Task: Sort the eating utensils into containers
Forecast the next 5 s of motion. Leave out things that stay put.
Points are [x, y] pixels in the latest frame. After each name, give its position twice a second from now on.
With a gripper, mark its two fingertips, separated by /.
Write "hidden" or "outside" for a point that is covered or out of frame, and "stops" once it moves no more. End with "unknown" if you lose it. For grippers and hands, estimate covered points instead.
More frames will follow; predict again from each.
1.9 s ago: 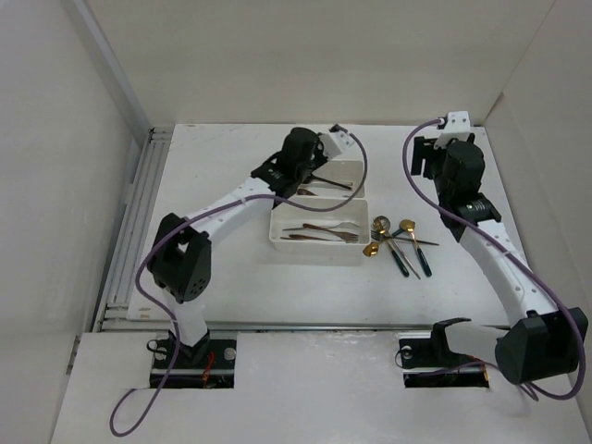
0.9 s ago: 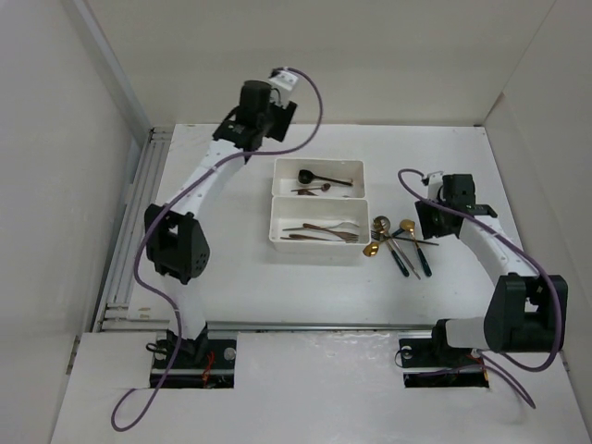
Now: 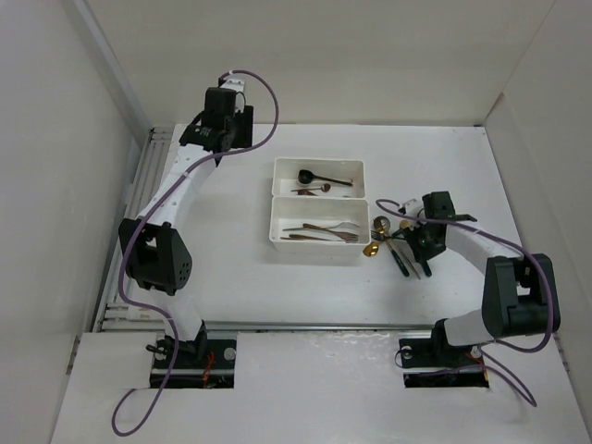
gold spoon with green handle: [416, 247] [411, 198] [372, 172] hidden [327, 193] [327, 193] [327, 193] [327, 193] hidden [327, 193] [327, 193]
black fork: [403, 239] [403, 239] [403, 239] [403, 239] [403, 239] [403, 239] [406, 235] [413, 193] [331, 199] [303, 224] [301, 228]
gold fork with green handle: [392, 251] [392, 251] [392, 251] [392, 251] [392, 251] [392, 251] [386, 245] stops
left gripper: [235, 148]/[250, 148] [228, 154]/[243, 154] [206, 160]/[222, 159] [182, 165]/[199, 163] stops
right gripper: [415, 256]/[423, 253] [411, 211]/[417, 207] [373, 184]/[377, 179] [316, 193]/[327, 181] [369, 188]/[389, 203] [391, 230]/[406, 236] [399, 234]/[407, 237] [407, 198]/[411, 195] [334, 207]/[337, 201] [344, 178]/[356, 197] [387, 230]/[392, 220]

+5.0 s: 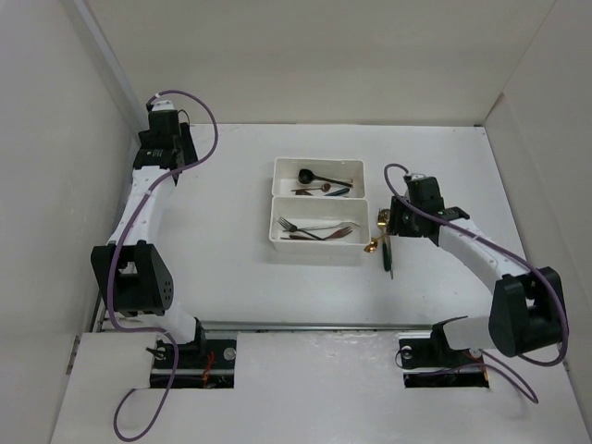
silver spoon: [388, 241] [388, 241] [389, 241] [401, 224] [350, 179] hidden [329, 186] stops
gold fork with green handle: [384, 242] [384, 242] [384, 242] [385, 258] [385, 258] [385, 258] [385, 258] [385, 258] [388, 257] hidden [313, 230]
left gripper: [179, 166]/[196, 163] [179, 166]/[196, 163] [176, 166]/[193, 162] [174, 166]/[192, 162] [174, 166]/[192, 162] [168, 166]/[187, 163] [168, 166]/[186, 162] [169, 166]/[187, 163] [168, 166]/[185, 162] [166, 167]/[183, 162] [158, 168]/[177, 163]
right gripper: [388, 232]/[393, 221] [386, 240]/[393, 240] [387, 234]/[392, 234] [399, 218]/[404, 218] [332, 173]/[337, 169] [305, 191]/[309, 186] [370, 228]/[382, 232] [379, 259]/[393, 263] [383, 263]/[390, 265] [369, 203]/[374, 203] [312, 232]/[315, 227]

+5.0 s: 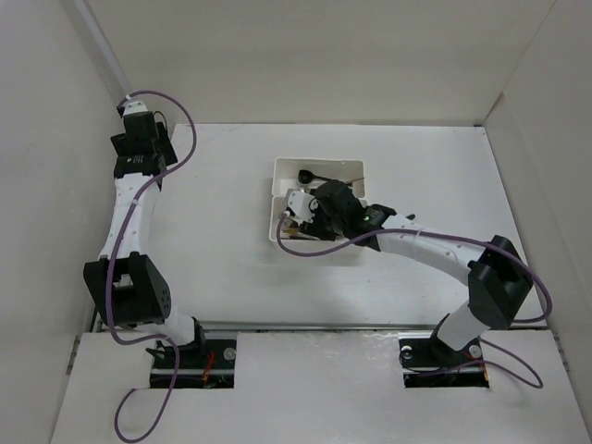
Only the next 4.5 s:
gold fork with green handle: [313, 230] [313, 217] stops
gold spoon with green handle: [389, 229] [389, 229] [390, 229] [392, 223] [410, 188] [367, 163] [321, 167] [316, 189] stops
left gripper: [157, 168]/[177, 163] [158, 168]/[178, 164] [158, 168]/[178, 164] [157, 170]/[177, 167] [158, 172]/[177, 168] [158, 172]/[177, 168] [157, 173]/[176, 170] [150, 173]/[172, 168] [61, 185]/[104, 188] [54, 191]/[101, 191]
right gripper: [310, 233]/[313, 228] [377, 193]/[399, 204] [391, 221]/[403, 230] [394, 219]/[399, 222] [414, 193]/[419, 193] [375, 172]/[379, 170] [327, 175]/[331, 170] [338, 147]/[353, 162] [437, 137]/[454, 148] [454, 134]/[471, 144]

